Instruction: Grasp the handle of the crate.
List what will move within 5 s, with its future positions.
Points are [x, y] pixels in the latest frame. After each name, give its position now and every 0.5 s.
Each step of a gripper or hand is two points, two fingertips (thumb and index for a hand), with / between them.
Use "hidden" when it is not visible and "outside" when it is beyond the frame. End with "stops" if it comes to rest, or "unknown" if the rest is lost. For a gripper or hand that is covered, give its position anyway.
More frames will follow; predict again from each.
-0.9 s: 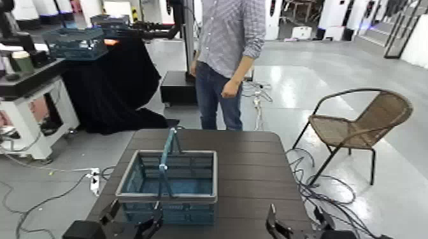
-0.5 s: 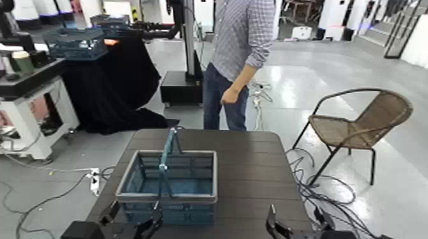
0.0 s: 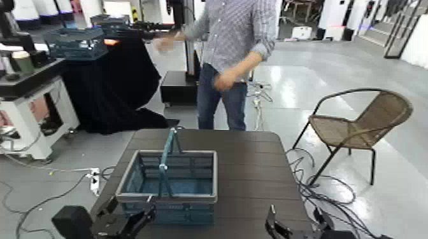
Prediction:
hand on the left: [158, 39]/[153, 44] outside outside outside outside outside [172, 72]/[169, 76] [178, 75]/[176, 79] [183, 58]/[181, 63] [189, 47]/[187, 52] [197, 50]/[196, 55]
hand on the right: [215, 80]/[215, 86] outside [226, 3]/[225, 1] [215, 46]/[217, 51] [215, 45]/[215, 51] [215, 44]/[214, 50] [209, 44]/[208, 50] [204, 46]/[204, 52] [204, 44]/[204, 49] [208, 42]/[207, 46] [215, 45]/[214, 49]
robot's left gripper: [117, 203]/[153, 203] [122, 194]/[151, 189] [125, 178]/[147, 171] [132, 171]/[147, 161] [143, 160]/[155, 147] [154, 161]/[164, 146] [157, 156]/[167, 140] [160, 155]/[168, 139] [167, 151]/[171, 143] [171, 149]/[171, 148] [173, 152]/[174, 150]
robot's right gripper: [273, 214]/[317, 214] [272, 214]/[317, 214] [271, 214]/[315, 213] [270, 213]/[314, 213] [268, 212]/[311, 211] [266, 211]/[309, 209] stops

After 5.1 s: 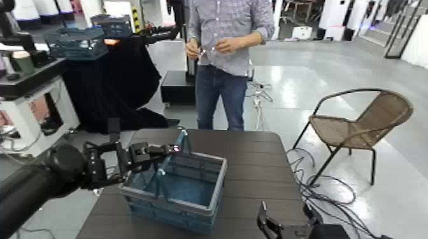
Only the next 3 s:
blue plastic crate with handle: [175, 188] [185, 193] [192, 199] [200, 206] [207, 212] [218, 219] [223, 223]
hand on the left: [199, 51]/[197, 55] [185, 23]/[183, 27] outside outside outside [181, 79]/[179, 85] [176, 81]/[173, 86]
hand on the right: [217, 45]/[215, 49] [212, 18]/[210, 22] outside outside outside [236, 76]/[237, 82] [234, 81]/[235, 87]
robot's left gripper: [175, 153]/[176, 151] [183, 158]/[183, 157] [193, 160]/[194, 159] [207, 167]/[208, 165] [216, 177]/[217, 175] [232, 180]/[232, 178] [238, 187]/[237, 184]

